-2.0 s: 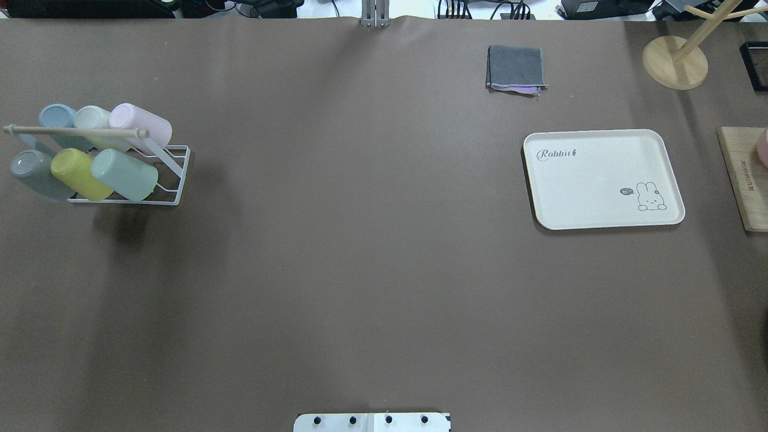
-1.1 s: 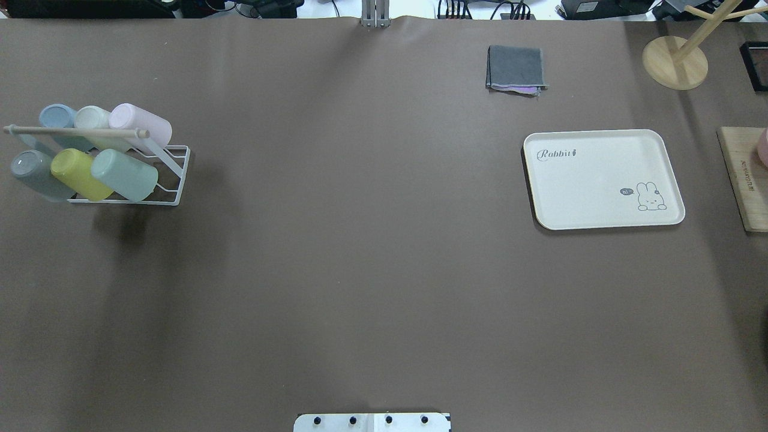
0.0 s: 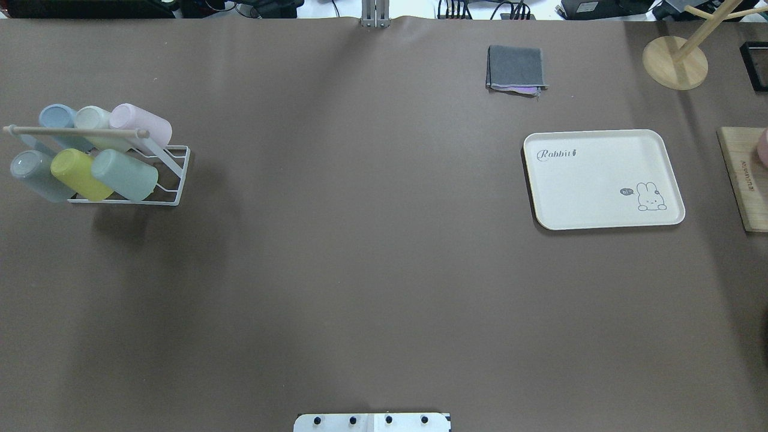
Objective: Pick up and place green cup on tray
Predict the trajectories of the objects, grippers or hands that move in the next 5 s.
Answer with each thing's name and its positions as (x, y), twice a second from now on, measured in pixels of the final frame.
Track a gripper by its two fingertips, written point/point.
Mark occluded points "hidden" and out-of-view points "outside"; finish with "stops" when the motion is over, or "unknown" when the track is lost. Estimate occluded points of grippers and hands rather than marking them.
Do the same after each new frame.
white rabbit tray: (604, 179) (604, 179) (604, 179) (604, 179) (604, 179) (604, 179) (604, 179) (603, 179) (605, 173) (611, 151) (606, 127)
robot's left gripper: outside outside/(31, 215) (59, 165)/(79, 218) (88, 162)/(93, 217) (94, 158)/(86, 209) (97, 165)/(77, 211) (99, 173)/(68, 211) (124, 205)/(86, 235) (141, 206)/(94, 223) (152, 208)/(99, 216) (147, 194)/(93, 202)
robot's right gripper: outside outside outside (705, 159)/(748, 162) (669, 168)/(710, 169) (666, 173)/(703, 173) (661, 180)/(695, 180) (670, 187)/(676, 187) (672, 184)/(675, 184) (688, 154)/(690, 155) (671, 114)/(673, 114)

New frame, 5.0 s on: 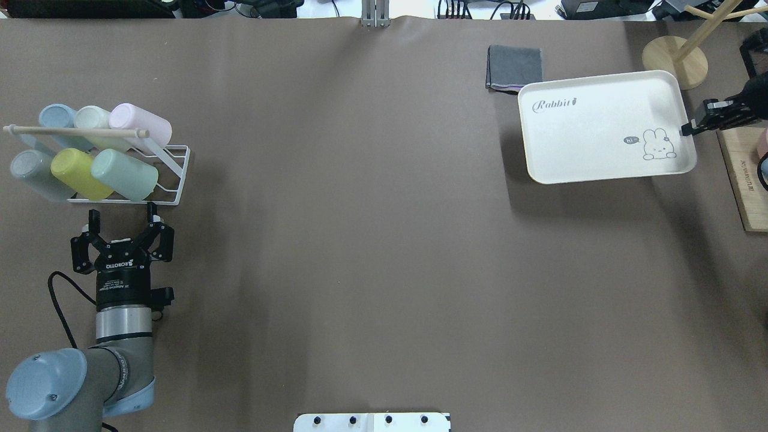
white rabbit tray: (606, 127) (522, 82) (456, 91) (389, 136) (377, 156) (373, 163) (371, 170) stops
green cup: (125, 174) (125, 174) (124, 172) (122, 172) (122, 172) (122, 171) (125, 170) (118, 163) (108, 154) (97, 145) (84, 134)
robot's left gripper: (147, 194)/(93, 202) (152, 175)/(99, 182) (139, 157)/(87, 165) (143, 161)/(91, 168) (145, 161)/(94, 169) (144, 157)/(96, 166) (137, 155)/(102, 161) (129, 148)/(92, 154) (122, 141)/(82, 145) (106, 132)/(63, 136) (98, 120)/(55, 126)
robot's right gripper: (671, 114)/(673, 114) (600, 86)/(602, 86) (513, 113)/(515, 114) (464, 157)/(467, 158) (450, 175)/(452, 176) (446, 181)/(448, 181) (443, 186)/(446, 187) (448, 169)/(464, 175) (494, 99)/(527, 116) (593, 62)/(632, 74) (656, 98)/(703, 104)

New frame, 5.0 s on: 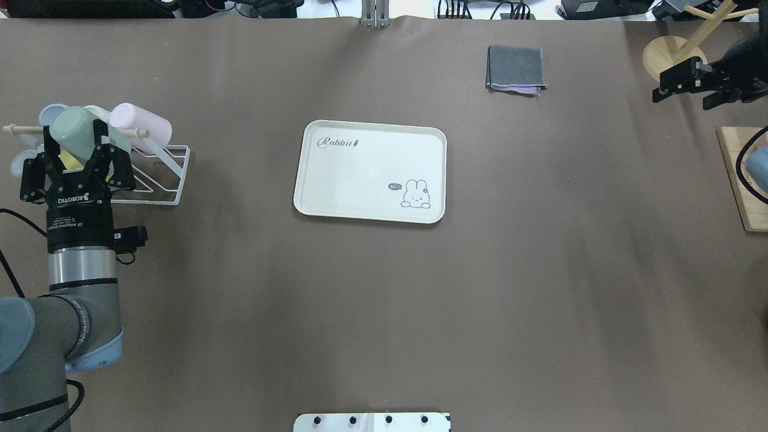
green cup: (84, 134) (105, 132) (114, 131) (153, 126) (178, 131) (212, 122) (261, 104) (311, 97) (338, 103) (357, 135) (369, 153)
robot's left gripper: (98, 120)/(55, 126) (98, 110)/(71, 128) (104, 107)/(108, 133) (118, 117)/(150, 137) (156, 133)/(195, 148) (200, 130)/(238, 139) (251, 115)/(285, 121) (304, 102)/(335, 109) (335, 129)/(366, 139) (342, 146)/(372, 156) (351, 160)/(380, 171)
robot's right gripper: (656, 98)/(703, 104) (767, 125)/outside outside outside outside outside outside outside outside outside outside

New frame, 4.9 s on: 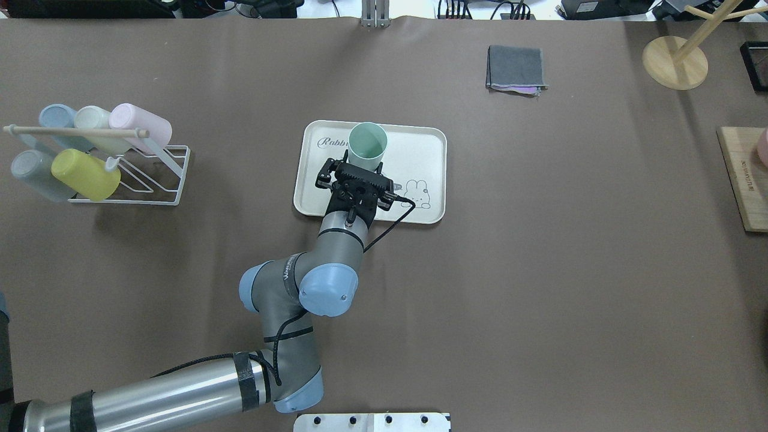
green cup: (367, 148) (371, 159) (370, 161) (370, 162) (371, 164) (371, 167) (368, 172) stops
robot's left gripper: (349, 156)/(378, 167) (354, 170)/(383, 179) (352, 175)/(381, 183) (352, 173)/(381, 181) (354, 173)/(383, 181) (353, 172)/(385, 181) (350, 171)/(388, 182) (340, 165)/(383, 176) (297, 163)/(343, 182) (214, 116)/(257, 148) outside/(48, 105)

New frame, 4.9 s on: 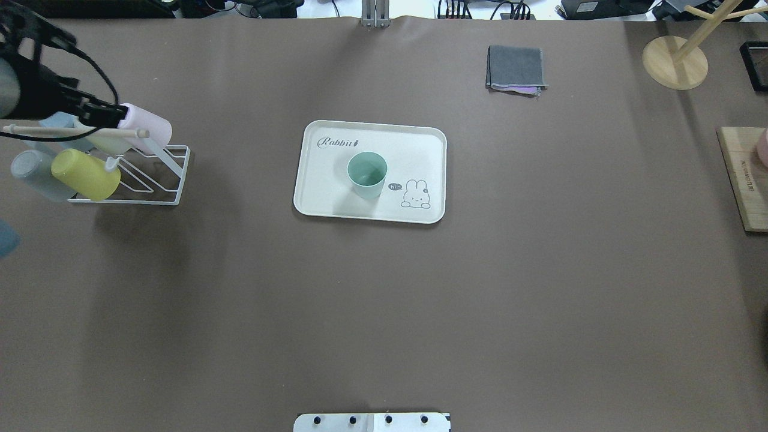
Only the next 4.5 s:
robot's left gripper: (73, 87)/(121, 113) outside outside outside outside outside stops

